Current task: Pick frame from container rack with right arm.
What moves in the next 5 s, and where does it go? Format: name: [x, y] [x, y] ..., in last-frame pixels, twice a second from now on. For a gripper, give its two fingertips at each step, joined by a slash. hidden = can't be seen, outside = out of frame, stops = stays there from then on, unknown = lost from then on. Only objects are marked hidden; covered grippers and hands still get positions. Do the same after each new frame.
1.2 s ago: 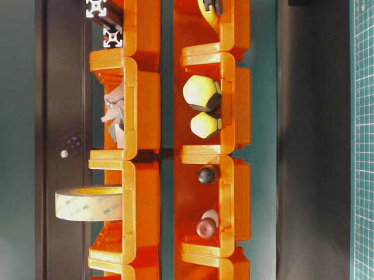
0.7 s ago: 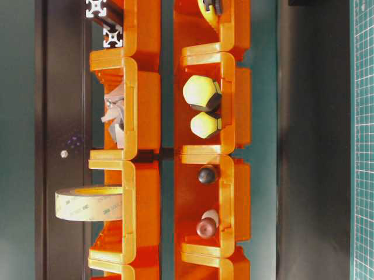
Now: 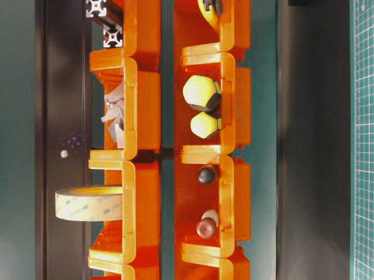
black aluminium frame profile: [112, 19] [112, 19] [112, 19] [112, 19] [112, 19] [112, 19] [111, 18] [101, 14] [64, 7] [23, 23] [57, 69]
black two-finger gripper: outside outside outside outside outside [83, 21]/[130, 20] [94, 23]/[124, 23] [100, 23]/[121, 24] outside outside outside

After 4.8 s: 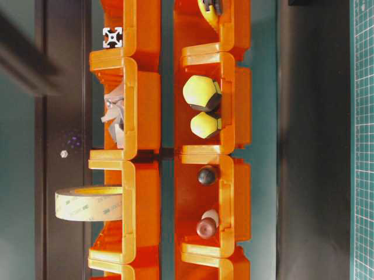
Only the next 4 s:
black aluminium frame profile: [15, 48] [120, 100] [226, 152] [313, 193] [324, 192] [335, 190] [344, 188] hidden hidden
black two-finger gripper: outside outside outside [270, 181]/[304, 170] [284, 181]/[318, 176] [297, 181]/[333, 182] [309, 178]/[350, 177] [306, 179]/[373, 177] [311, 179]/[373, 172]

